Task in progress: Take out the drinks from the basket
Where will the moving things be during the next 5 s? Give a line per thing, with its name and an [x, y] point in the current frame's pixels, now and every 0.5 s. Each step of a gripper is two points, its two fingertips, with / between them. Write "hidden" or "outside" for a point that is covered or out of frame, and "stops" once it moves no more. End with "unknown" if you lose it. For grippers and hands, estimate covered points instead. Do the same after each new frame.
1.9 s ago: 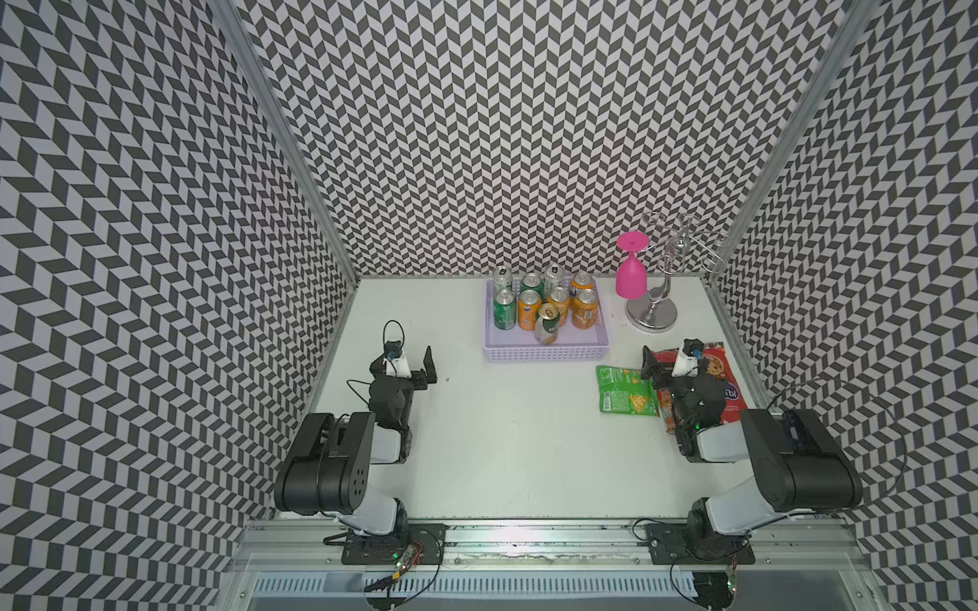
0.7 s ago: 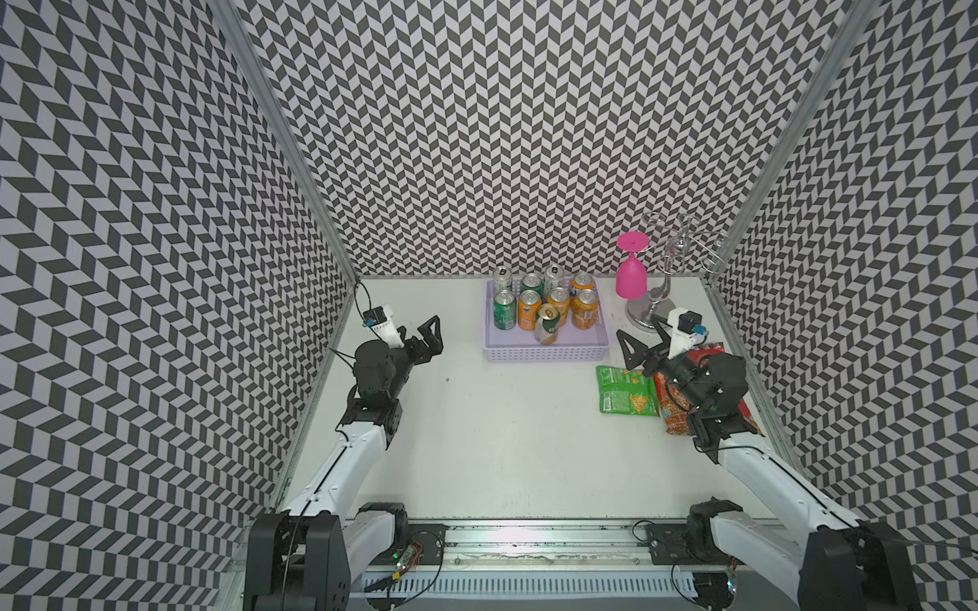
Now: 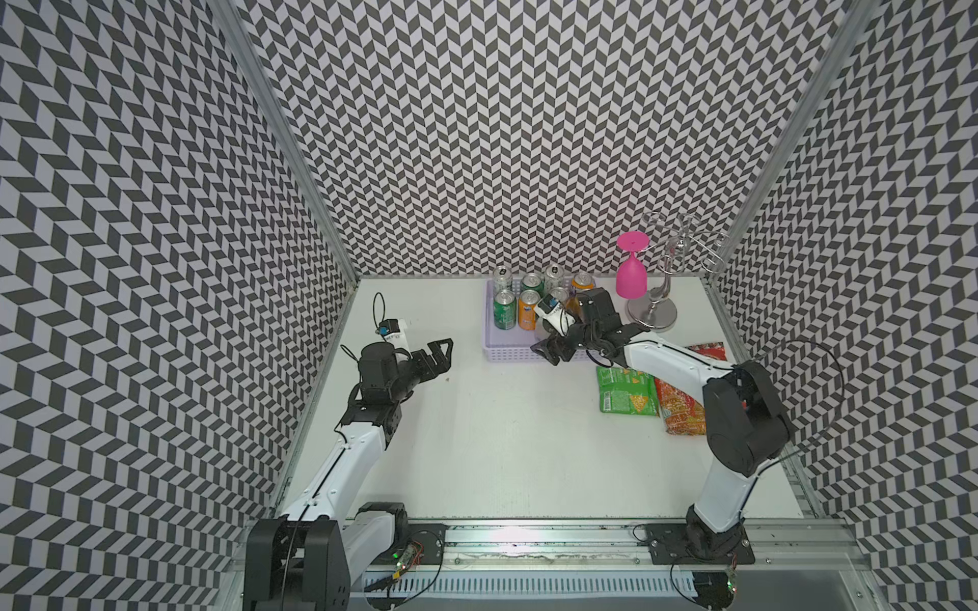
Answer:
lavender plastic basket: [546, 321] [546, 321] [544, 319] [546, 332] [547, 344] stops
green soda can: [504, 310] [504, 310] [504, 309] [506, 319] [507, 332] [507, 335] [507, 335] [507, 336] [506, 336] [499, 337] [474, 340]
slim silver can: [503, 289] [503, 289] [504, 287] [507, 296] [506, 309] stops
green and gold can: [547, 324] [547, 324] [546, 324] [547, 337] [550, 351] stops
orange soda can: [585, 309] [585, 309] [587, 310] [591, 326] [593, 337] stops
orange soda can: [529, 310] [529, 310] [527, 309] [530, 322] [533, 334] stops
orange soda can: [559, 305] [559, 305] hidden [561, 321] [562, 332] stops
orange soda can: [582, 292] [582, 292] [584, 293] [588, 306] [590, 317] stops
green soda can: [532, 292] [532, 292] [532, 292] [536, 303] [536, 315] stops
slim silver can: [555, 287] [555, 287] [555, 287] [559, 299] [561, 309] stops
green snack packet: [627, 391] [627, 391] [627, 391] [625, 400] [624, 413] stops
robot's left gripper: [424, 352]/[453, 342] [425, 356]/[454, 345] [426, 357]/[455, 346] [426, 356]/[454, 346] [427, 355]/[455, 345] [463, 326]/[494, 324] [489, 326]/[521, 332] [493, 325]/[522, 332] [499, 326]/[521, 331] [489, 329]/[513, 335] [460, 333]/[487, 336]
robot's right gripper: [532, 348]/[548, 326] [529, 358]/[538, 341] [523, 355]/[525, 351] [522, 371]/[523, 368] [525, 391]/[526, 382] [542, 363]/[559, 334] [595, 345]/[629, 331] [601, 344]/[635, 331] [601, 344]/[635, 331] [603, 344]/[637, 332] [608, 342]/[643, 331]

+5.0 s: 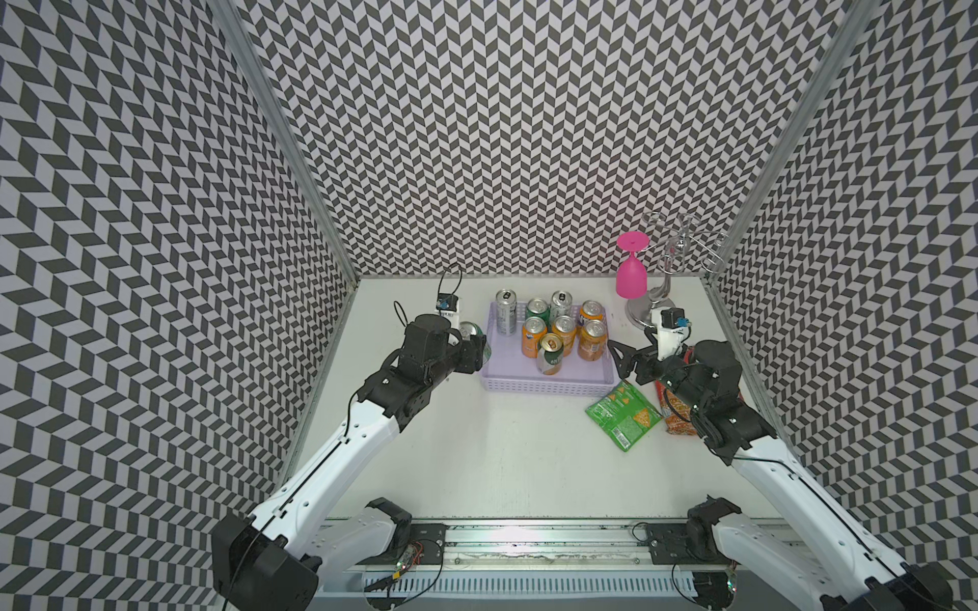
green soda can: [472, 341] [456, 387] [460, 402] stops
robot's left gripper: [457, 335]/[485, 338] [439, 382]/[467, 381] [445, 395]/[472, 395] [446, 395]/[473, 395] [447, 374]/[484, 375] [474, 319]/[512, 323] [487, 292]/[522, 297] [493, 297]/[525, 303] [499, 299]/[518, 303] [493, 307]/[513, 312] [485, 312]/[509, 317]

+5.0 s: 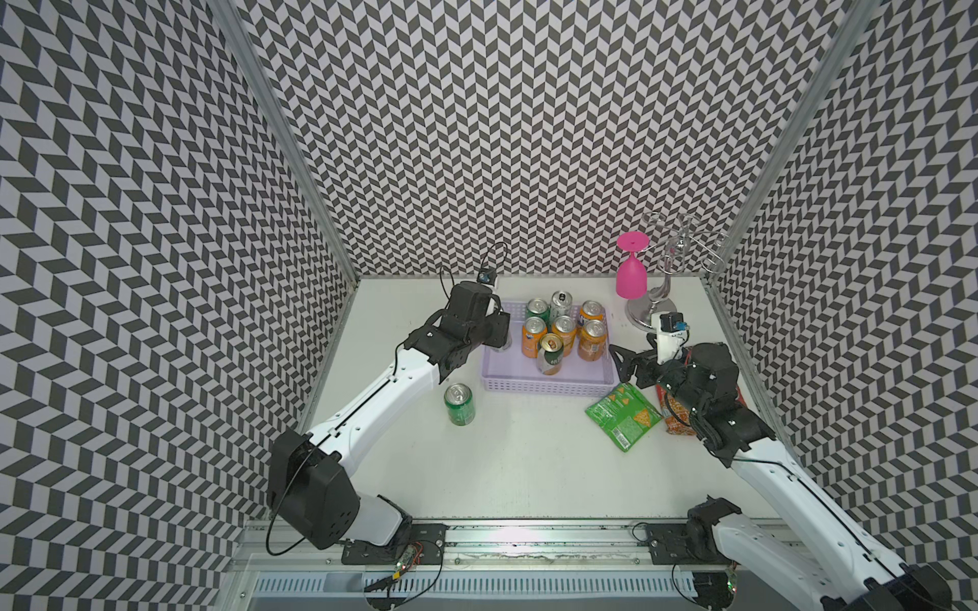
slim silver can: [497, 322] hidden hidden hidden hidden [494, 397] stops
robot's left gripper: [485, 314]/[509, 319] [484, 345]/[509, 351] [479, 373]/[503, 379] [481, 380]/[504, 387] [483, 383]/[506, 390] [479, 376]/[514, 386] [502, 343]/[540, 356] [529, 339]/[564, 353] [539, 339]/[572, 353] [540, 343]/[568, 355] [541, 343]/[564, 353]

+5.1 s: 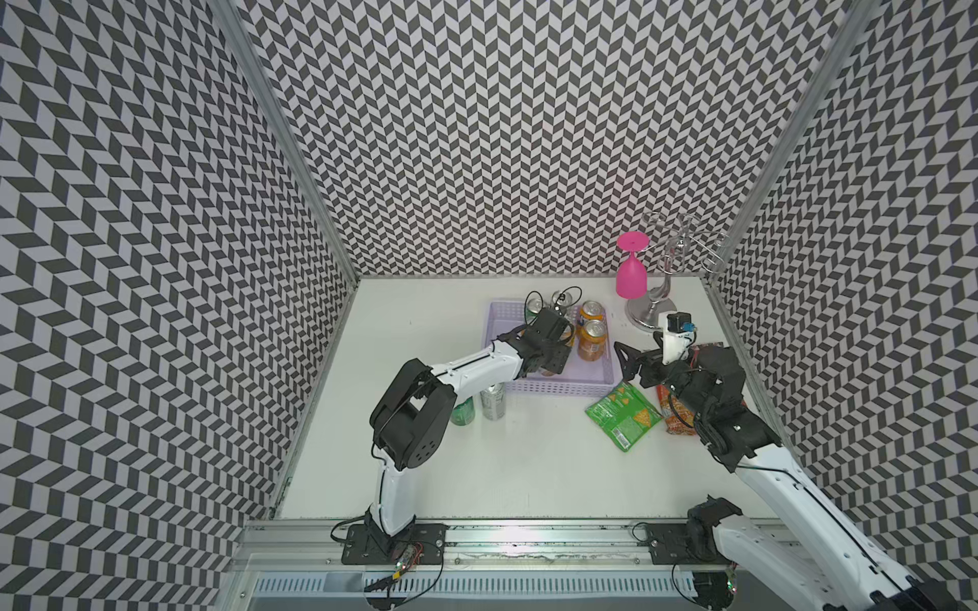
green and gold can: [550, 356] hidden hidden hidden hidden hidden hidden hidden hidden [530, 403] [530, 403]
robot's left gripper: [540, 344]/[564, 354] [542, 340]/[567, 352] [541, 346]/[567, 360] [525, 369]/[553, 384] [516, 379]/[543, 391] [519, 385]/[544, 398] [518, 390]/[543, 401] [519, 391]/[544, 402] [518, 383]/[549, 396] [512, 349]/[550, 363] [456, 323]/[497, 330]
robot's right gripper: [616, 344]/[653, 334] [616, 344]/[653, 334] [616, 343]/[654, 334] [616, 343]/[654, 334] [616, 343]/[654, 334] [616, 343]/[654, 334] [616, 343]/[654, 334] [616, 344]/[654, 334] [614, 345]/[650, 336] [605, 339]/[641, 331] [592, 332]/[627, 325]

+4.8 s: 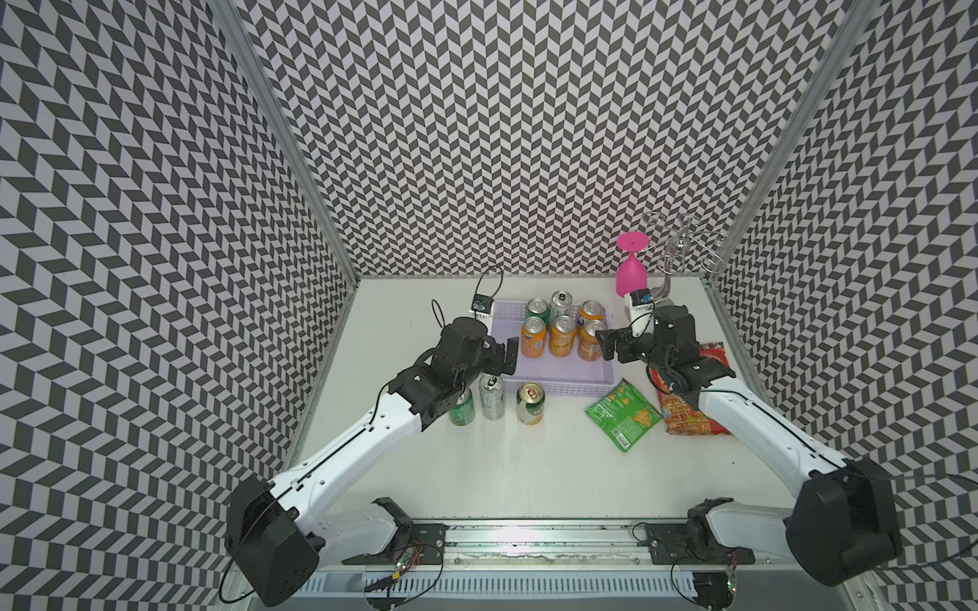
orange soda can: [593, 339] [592, 340] [591, 341] [590, 341] [592, 344] [591, 346] [581, 385] [573, 406] stops
robot's left gripper: [477, 330]/[517, 340] [445, 330]/[486, 334] [446, 330]/[487, 335] [447, 330]/[487, 335] [448, 330]/[488, 335] [450, 330]/[489, 335] [451, 330]/[491, 335] [452, 331]/[491, 336] [452, 331]/[491, 336] [453, 331]/[492, 337] [467, 335]/[503, 342]
robot's right gripper: [597, 333]/[633, 326] [585, 334]/[619, 327] [581, 339]/[610, 332] [576, 339]/[601, 331] [585, 342]/[607, 335] [586, 337]/[611, 327] [573, 381]/[596, 368] [563, 406]/[585, 393] [561, 402]/[584, 390] [558, 407]/[581, 394] [553, 404]/[581, 388]

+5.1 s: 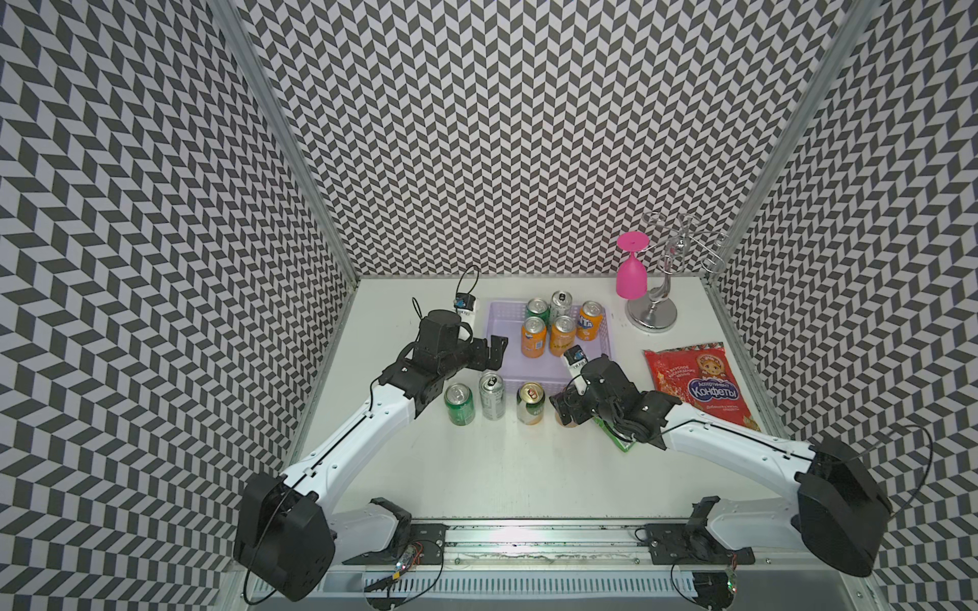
orange soda can: [533, 336] [533, 336] [533, 337] [533, 337] [532, 338] [528, 344] [525, 343] [521, 354] [515, 368] hidden hidden
robot's left gripper: [471, 334]/[507, 341] [501, 320]/[535, 330] [522, 321]/[555, 333] [520, 326]/[550, 337] [525, 329]/[547, 337] [522, 333]/[544, 341] [517, 329]/[541, 339] [514, 339]/[541, 352] [495, 368]/[524, 382] [471, 415]/[500, 424] [467, 428]/[495, 434]
robot's right gripper: [551, 399]/[582, 382] [598, 351]/[636, 343] [617, 356]/[656, 354] [618, 355]/[657, 353] [618, 356]/[657, 353] [618, 356]/[657, 354] [616, 357]/[654, 354] stops

